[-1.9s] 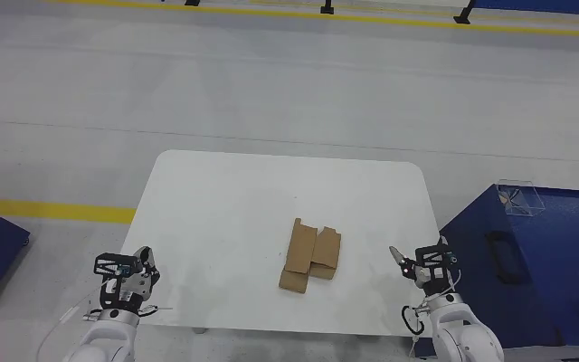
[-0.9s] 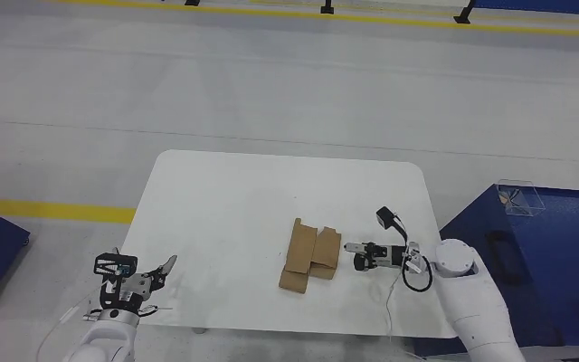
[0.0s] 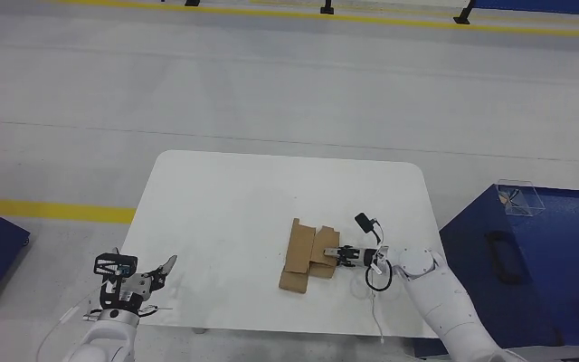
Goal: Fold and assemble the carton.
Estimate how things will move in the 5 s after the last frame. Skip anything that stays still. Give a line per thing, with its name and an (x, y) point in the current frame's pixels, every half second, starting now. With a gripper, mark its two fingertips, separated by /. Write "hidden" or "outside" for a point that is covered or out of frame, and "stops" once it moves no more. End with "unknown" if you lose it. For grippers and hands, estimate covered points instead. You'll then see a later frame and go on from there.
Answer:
brown cardboard carton: (308, 254) (305, 238) (301, 217) (296, 215) (295, 216) (336, 226) (344, 203) (338, 174) (353, 172) (369, 180) (385, 188)
robot's right gripper: (323, 250)/(331, 257) (322, 239)/(322, 239) (325, 208)/(325, 208) (323, 217)/(323, 217) (323, 217)/(323, 217) (330, 218)/(329, 218) (367, 212)/(367, 213) (323, 202)/(323, 202) (399, 205)/(398, 205) (391, 219)/(390, 219) (422, 210)/(421, 209)

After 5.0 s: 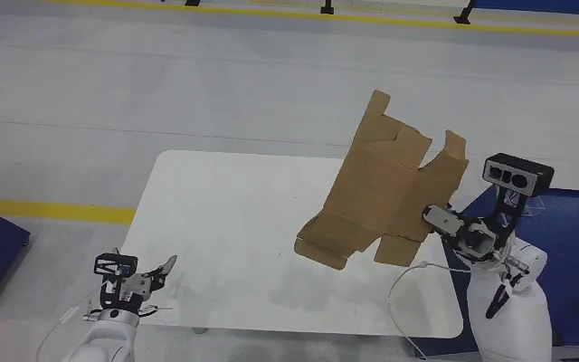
brown cardboard carton: (385, 188) (366, 199) (348, 209) (334, 222) (342, 245) (455, 224) (371, 233) (380, 218) (389, 202) (398, 186) (375, 216)
robot's right gripper: (422, 210)/(421, 209) (485, 197)/(486, 195) (408, 208)/(409, 207) (356, 238)/(357, 238) (368, 258)/(368, 257) (480, 263)/(480, 261) (406, 253)/(405, 253) (417, 243)/(416, 243) (506, 171)/(505, 171) (404, 214)/(404, 214) (452, 185)/(451, 186)

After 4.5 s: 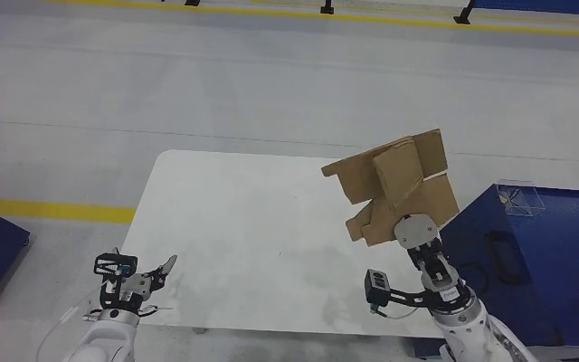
brown cardboard carton: (398, 186) (375, 216) (353, 245) (336, 256) (312, 281) (290, 307) (281, 316) (275, 319) (284, 303) (304, 286) (311, 281)
robot's left gripper: (118, 251)/(177, 258) (118, 251)/(177, 258) (118, 251)/(177, 258) (118, 251)/(177, 258) (168, 260)/(202, 255) (236, 311)/(245, 298) (258, 324)/(262, 320) (255, 323)/(255, 323) (260, 315)/(259, 315) (286, 293)/(286, 293) (290, 288)/(289, 288)
robot's right gripper: (404, 214)/(404, 214) (452, 185)/(451, 186) (397, 253)/(396, 253) (354, 266)/(353, 266) (338, 277)/(338, 277) (308, 313)/(307, 313) (301, 315)/(301, 315) (304, 316)/(297, 316) (326, 319)/(308, 299) (336, 347)/(320, 290) (316, 333)/(310, 302)

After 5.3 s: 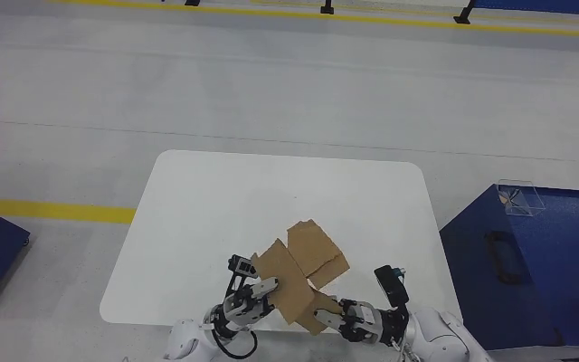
brown cardboard carton: (300, 275) (313, 295) (293, 325) (295, 338) (295, 339) (295, 334) (296, 310) (295, 304) (291, 302) (291, 295) (286, 282)
robot's left gripper: (286, 282)/(275, 278) (208, 244)/(145, 241) (268, 281)/(232, 282) (291, 303)/(278, 295) (291, 303)/(278, 295) (288, 295)/(278, 293) (261, 285)/(274, 297) (243, 285)/(277, 291) (252, 285)/(287, 294) (277, 285)/(281, 285) (274, 268)/(275, 268)
robot's right gripper: (313, 313)/(313, 312) (323, 314)/(323, 313) (309, 349)/(309, 348) (313, 351)/(313, 350) (313, 351)/(313, 350) (310, 354)/(310, 353) (319, 321)/(319, 320) (315, 319)/(315, 319) (311, 320)/(311, 320) (314, 310)/(314, 310) (321, 313)/(317, 293)

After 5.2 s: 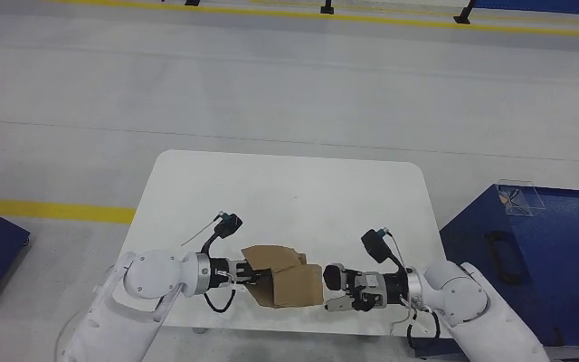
brown cardboard carton: (284, 277) (294, 265) (301, 258) (301, 253) (302, 253) (300, 251) (298, 248) (302, 251) (308, 256) (309, 260) (310, 263)
robot's left gripper: (274, 269)/(274, 269) (291, 265)/(291, 265) (302, 276)/(302, 275) (305, 275)/(306, 274) (308, 276)/(308, 276) (303, 268)/(303, 268) (304, 267)/(304, 267) (307, 269)/(308, 268) (311, 276)/(311, 276) (311, 282)/(311, 281) (314, 287)/(314, 286)
robot's right gripper: (328, 309)/(324, 276) (357, 267)/(364, 236) (342, 259)/(368, 229) (330, 268)/(358, 238) (319, 277)/(343, 245) (333, 272)/(356, 239) (323, 278)/(347, 242) (335, 266)/(358, 238) (333, 266)/(357, 241) (333, 263)/(359, 239) (324, 261)/(351, 239)

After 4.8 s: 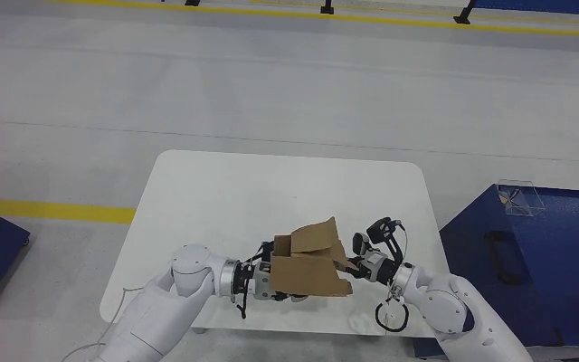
brown cardboard carton: (309, 262) (312, 264) (314, 266) (315, 267) (315, 266) (313, 265) (310, 262) (307, 261) (308, 265) (308, 264) (297, 251)
robot's left gripper: (313, 285)/(313, 285) (314, 285)/(314, 285) (316, 281)/(316, 280) (320, 289)/(320, 288) (319, 287)/(319, 287) (315, 280)/(315, 280) (310, 271)/(310, 270) (311, 277)/(311, 276) (313, 283)/(313, 282) (315, 283)/(315, 283) (304, 264)/(304, 264)
robot's right gripper: (326, 261)/(354, 239) (335, 256)/(360, 234) (355, 251)/(382, 227) (334, 263)/(361, 234) (331, 265)/(358, 235) (345, 257)/(371, 231) (340, 277)/(366, 246) (332, 276)/(358, 245) (339, 268)/(364, 238) (324, 269)/(349, 237) (349, 258)/(375, 231)

